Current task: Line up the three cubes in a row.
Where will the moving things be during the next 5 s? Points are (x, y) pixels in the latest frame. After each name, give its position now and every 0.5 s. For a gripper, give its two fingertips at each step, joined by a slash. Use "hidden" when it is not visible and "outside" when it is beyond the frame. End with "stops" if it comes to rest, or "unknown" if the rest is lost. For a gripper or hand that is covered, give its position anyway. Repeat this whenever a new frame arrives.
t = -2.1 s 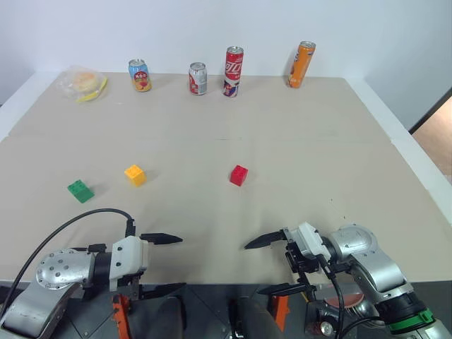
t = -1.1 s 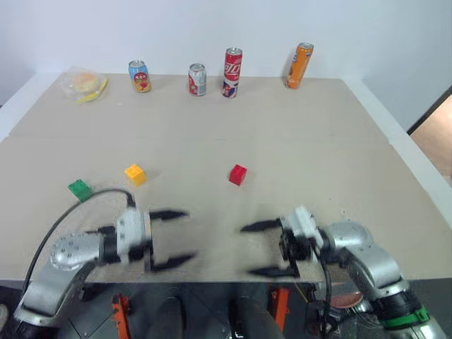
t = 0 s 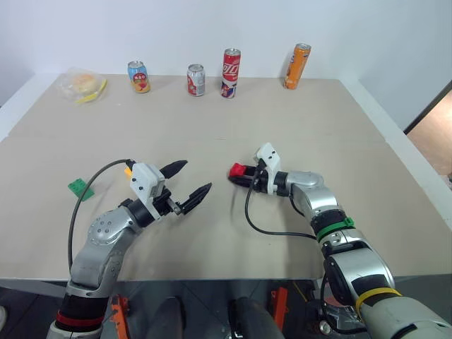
red toy brick: (237, 173) (247, 195) (251, 222) stops
green toy brick: (81, 191) (81, 191) (81, 191) (79, 191) (76, 192) (72, 193) (70, 193) (71, 194) (162, 203) (192, 216) (206, 221)
left gripper: (188, 161)/(212, 183) (196, 185)/(211, 217) (201, 209)/(208, 247) (180, 202)/(190, 237) (127, 188)/(144, 215) (75, 175)/(99, 192) (69, 182)/(91, 195) (69, 188)/(88, 196) (172, 196)/(177, 210) (201, 210)/(204, 225) (215, 215)/(216, 233)
right gripper: (232, 168)/(227, 178) (241, 187)/(238, 204) (244, 214)/(244, 234) (234, 207)/(234, 230) (208, 186)/(210, 217) (183, 166)/(185, 203) (179, 162)/(180, 200) (182, 161)/(182, 200) (233, 180)/(236, 215) (245, 182)/(245, 217) (251, 180)/(248, 216)

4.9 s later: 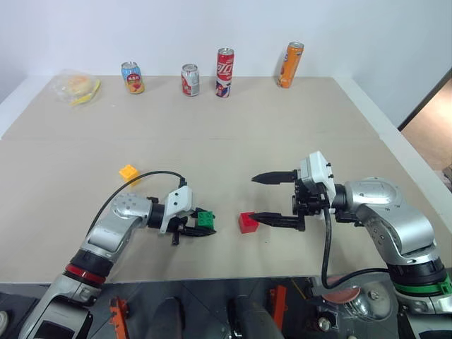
yellow toy brick: (129, 175) (129, 175) (126, 176) (126, 176) (126, 176) (126, 176) (126, 176) (167, 213) (166, 225) (162, 229) (162, 229)
left gripper: (215, 215)/(216, 232) (215, 213)/(217, 240) (179, 151)/(200, 174) (136, 143)/(165, 156) (122, 153)/(147, 168) (124, 167)/(141, 184) (126, 171)/(139, 179) (177, 207)/(178, 223) (175, 220)/(176, 236) (172, 222)/(173, 241) (172, 219)/(172, 251)
right gripper: (251, 180)/(248, 216) (251, 181)/(248, 217) (242, 163)/(237, 199) (229, 143)/(222, 176) (225, 142)/(217, 175) (225, 145)/(217, 178) (226, 145)/(218, 179) (233, 169)/(232, 207) (232, 170)/(230, 207) stops

